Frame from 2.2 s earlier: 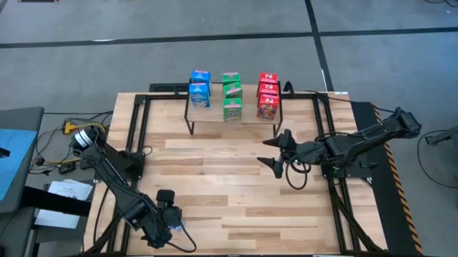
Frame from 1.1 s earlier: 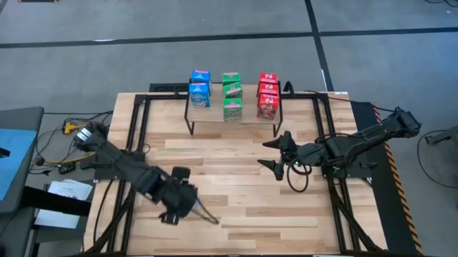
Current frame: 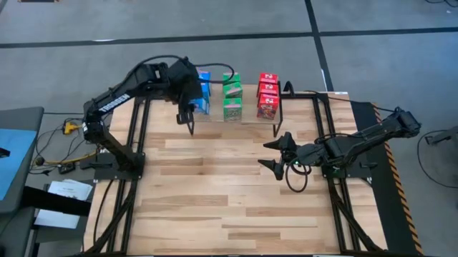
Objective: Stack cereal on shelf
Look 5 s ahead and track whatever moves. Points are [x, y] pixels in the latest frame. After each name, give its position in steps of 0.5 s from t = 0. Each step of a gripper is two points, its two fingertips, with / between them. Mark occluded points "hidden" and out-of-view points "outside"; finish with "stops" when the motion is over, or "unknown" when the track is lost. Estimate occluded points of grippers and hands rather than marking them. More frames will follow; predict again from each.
robot's left gripper: [194, 98]/[195, 107] [198, 96]/[199, 105] [201, 98]/[202, 106] [199, 98]/[200, 107] [200, 95]/[201, 107] [200, 91]/[203, 104] [202, 92]/[204, 106] [208, 115]/[207, 129] [216, 139]/[214, 152] [235, 141]/[235, 154] [234, 130]/[237, 143]

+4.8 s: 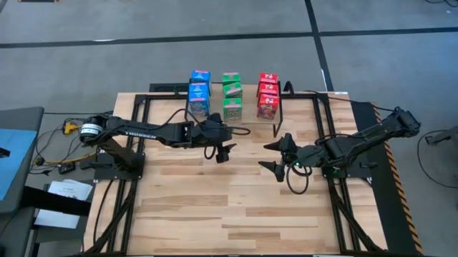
robot's left gripper: [233, 131]/[236, 144] [233, 125]/[236, 138] [232, 119]/[236, 131] [231, 115]/[236, 126] [233, 118]/[237, 130] [235, 118]/[240, 131] [234, 116]/[241, 127] [235, 114]/[242, 125] [237, 113]/[243, 124] [237, 113]/[243, 124] [229, 119]/[234, 133]

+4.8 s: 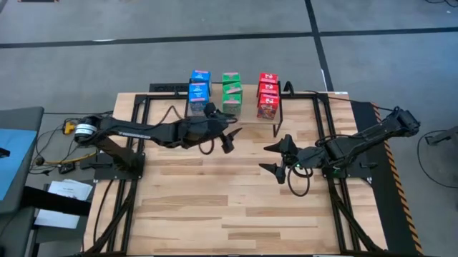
robot's left gripper: [236, 115]/[242, 128] [204, 121]/[207, 136] [189, 139]/[190, 153] [186, 148]/[186, 161] [184, 147]/[185, 159] [184, 146]/[185, 158] [185, 152]/[185, 165] [184, 150]/[185, 162] [184, 150]/[184, 162] [184, 150]/[184, 163] [181, 146]/[181, 159]
robot's right gripper: [259, 164]/[264, 148] [268, 156]/[271, 136] [274, 157]/[276, 139] [274, 161]/[276, 144] [277, 160]/[278, 144] [276, 163]/[278, 148] [276, 165]/[278, 150] [276, 165]/[278, 150] [276, 165]/[278, 150] [279, 161]/[281, 147] [284, 150]/[286, 137]

